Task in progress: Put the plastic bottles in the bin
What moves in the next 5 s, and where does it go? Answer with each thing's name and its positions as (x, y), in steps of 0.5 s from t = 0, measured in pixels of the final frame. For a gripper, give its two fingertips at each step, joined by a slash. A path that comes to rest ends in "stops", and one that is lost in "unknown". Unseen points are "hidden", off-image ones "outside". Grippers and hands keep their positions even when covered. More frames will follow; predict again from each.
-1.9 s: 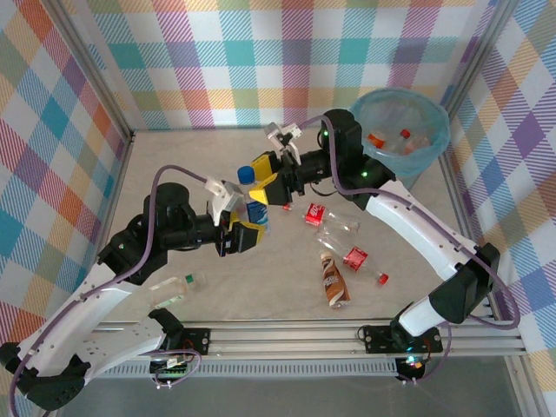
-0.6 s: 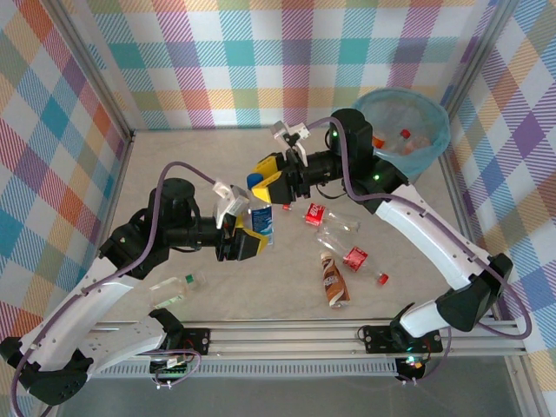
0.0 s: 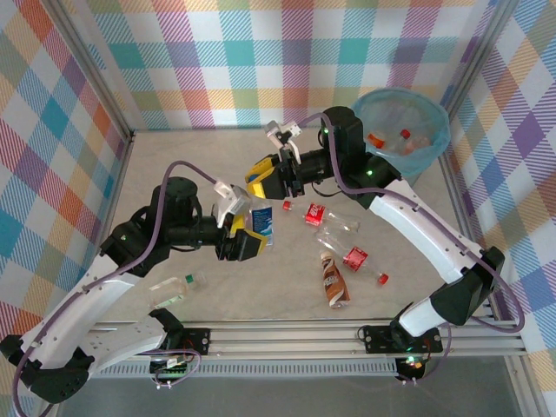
blue-capped water bottle: (260, 211) (277, 185) (377, 121) (388, 134) hidden hidden hidden hidden hidden hidden hidden
robot's left gripper: (258, 223)/(267, 240) (209, 193)/(238, 218) (211, 188)/(244, 206) (214, 188)/(246, 206) (214, 188)/(246, 205) (213, 191)/(246, 207) (216, 193)/(248, 208) (216, 193)/(248, 208) (201, 198)/(236, 205) (181, 245)/(214, 232) (179, 291)/(195, 259)
robot's right gripper: (248, 189)/(247, 182) (269, 154)/(272, 149) (379, 90)/(390, 89) (404, 98)/(415, 97) (398, 117)/(409, 116) (392, 120)/(403, 121) (381, 118)/(409, 123) (398, 126)/(427, 137) (394, 120)/(421, 130) (363, 132)/(391, 132) (343, 150)/(369, 148)

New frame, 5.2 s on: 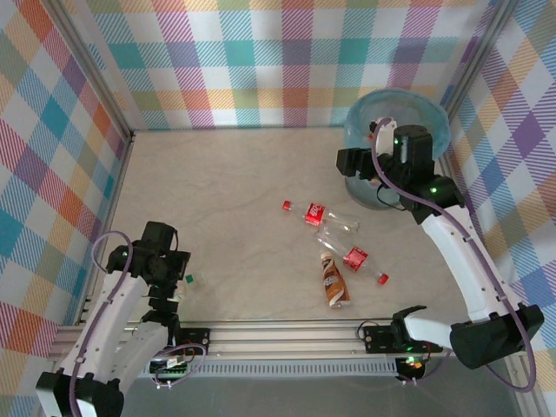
green-capped clear bottle: (175, 290) (175, 290) (177, 281) (191, 238) (205, 195) (232, 197) (257, 220) (257, 224) (259, 215) (276, 191) (301, 155)
robot's left gripper: (176, 302)/(185, 268) (172, 300)/(176, 268) (174, 294)/(176, 275) (156, 269)/(162, 251) (169, 183)/(182, 175) (235, 201)/(244, 212) (254, 216)/(257, 232) (253, 220)/(255, 237) (250, 213)/(256, 237) (227, 193)/(246, 225) (205, 178)/(233, 206)
robot's right gripper: (341, 154)/(366, 151) (334, 158)/(358, 155) (331, 158)/(355, 156) (330, 158)/(353, 156) (312, 155)/(329, 148) (284, 186)/(287, 167) (272, 213)/(265, 187) (260, 215)/(254, 200) (259, 209)/(255, 192) (273, 186)/(277, 167) (305, 141)/(320, 124)

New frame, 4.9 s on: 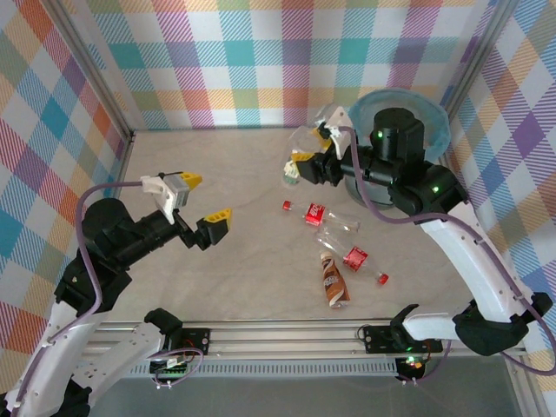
robot's left gripper: (205, 178)/(232, 208) (198, 177)/(230, 194) (197, 181)/(231, 191) (202, 187)/(235, 193) (208, 190)/(240, 193) (211, 189)/(244, 191) (214, 189)/(246, 191) (216, 189)/(248, 190) (214, 189)/(246, 190) (215, 193)/(247, 194) (226, 200)/(256, 200)
robot's right gripper: (294, 155)/(307, 137) (369, 95)/(392, 86) (382, 109)/(404, 102) (378, 119)/(399, 113) (380, 125)/(400, 123) (385, 118)/(402, 119) (397, 114)/(415, 114) (395, 114)/(423, 112) (384, 110)/(417, 111) (378, 110)/(410, 113) (380, 113)/(410, 116)

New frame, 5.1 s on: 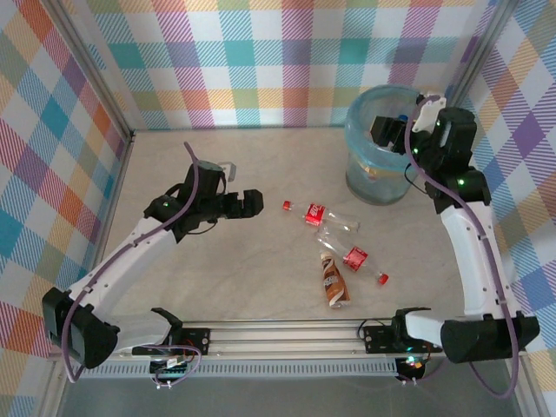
brown coffee bottle: (334, 281) (334, 281) (335, 282) (335, 280) (332, 275) (330, 271) (329, 266) (328, 263) (325, 260) (317, 257) (303, 240)
robot's left gripper: (229, 203)/(259, 201) (273, 229)/(302, 230) (307, 286)/(337, 295) (319, 290)/(347, 298) (322, 289)/(348, 296) (316, 280)/(344, 287) (307, 270)/(338, 277) (313, 263)/(344, 267) (312, 268)/(340, 271) (309, 271)/(329, 273) (293, 266)/(310, 266)
robot's right gripper: (378, 119)/(406, 122) (367, 159)/(390, 158) (366, 178)/(390, 175) (363, 191)/(387, 189) (361, 189)/(385, 187) (361, 186)/(387, 185) (362, 179)/(389, 179) (363, 167)/(389, 167) stops

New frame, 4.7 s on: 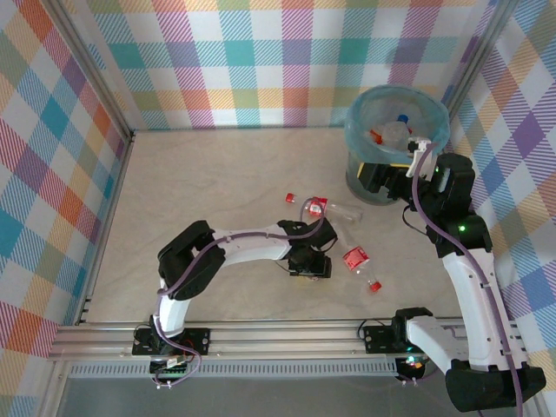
brown coffee bottle: (313, 256) (297, 229) (280, 203) (283, 194) (295, 204) (301, 211) (299, 207) (331, 163) (370, 127) (379, 123) (374, 124)
robot's left gripper: (305, 272)/(323, 273) (289, 256)/(306, 257) (277, 227)/(293, 230) (283, 211)/(296, 224) (295, 222)/(303, 239) (300, 229)/(307, 245) (295, 225)/(305, 246) (256, 195)/(280, 227) (258, 196)/(284, 225) stops
robot's right gripper: (363, 165)/(389, 166) (365, 165)/(392, 166) (361, 163)/(384, 163) (329, 169)/(337, 156) (304, 187)/(302, 166) (298, 189)/(295, 176) (297, 186)/(295, 179) (311, 150)/(317, 141) (389, 85)/(404, 81) (373, 82)/(386, 80) (360, 90)/(385, 86)

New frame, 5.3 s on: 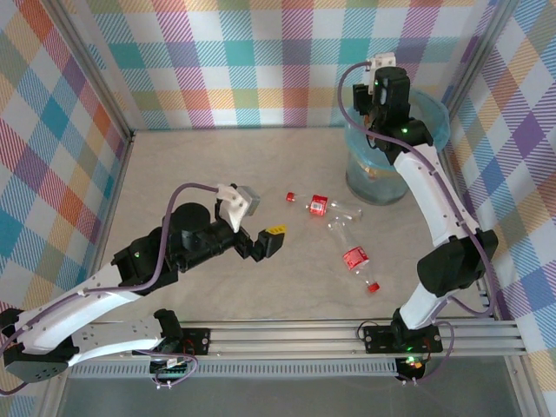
large red-label cola bottle: (353, 253) (353, 253) (353, 253) (353, 253) (354, 246) (359, 210) (365, 175) (374, 123) (371, 118) (377, 123) (379, 126)
small red-label cola bottle: (326, 207) (326, 207) (326, 207) (326, 207) (326, 207) (326, 207) (326, 207) (324, 212) (322, 218) stops
robot's left gripper: (256, 197)/(284, 225) (283, 214)/(313, 228) (280, 230)/(312, 235) (259, 230)/(292, 231) (244, 229)/(278, 228) (242, 228)/(275, 227) (247, 205)/(281, 207) (262, 197)/(296, 200) (260, 199)/(294, 203) (258, 203)/(292, 207) (258, 204)/(292, 208)
robot's right gripper: (364, 86)/(389, 83) (381, 110)/(406, 109) (353, 214)/(374, 212) (331, 231)/(355, 225) (327, 234)/(350, 228) (328, 230)/(342, 226) (339, 160)/(356, 156) (372, 73)/(393, 69) (362, 75)/(382, 73) (381, 104)/(401, 109) (383, 108)/(402, 115)

